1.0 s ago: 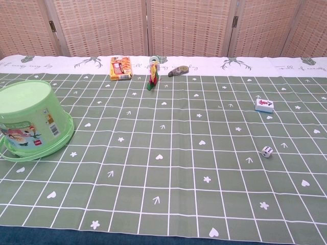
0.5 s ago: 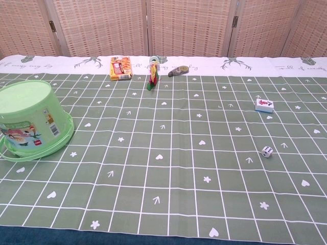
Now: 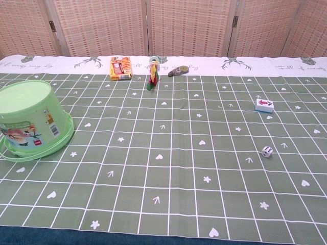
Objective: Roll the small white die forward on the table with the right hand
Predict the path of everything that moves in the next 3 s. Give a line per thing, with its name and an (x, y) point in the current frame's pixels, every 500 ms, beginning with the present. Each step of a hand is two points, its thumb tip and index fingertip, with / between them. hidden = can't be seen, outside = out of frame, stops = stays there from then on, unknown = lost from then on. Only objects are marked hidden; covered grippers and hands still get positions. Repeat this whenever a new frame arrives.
small white die: (267, 152) (267, 152) (267, 152) (267, 152) (270, 144) (265, 105) (238, 104)
right robot hand: outside (304, 144)/(285, 124) (278, 157)/(264, 142) (273, 157)/(262, 145) (271, 148)/(266, 140) (280, 105)/(273, 86) (310, 85)/(292, 30)

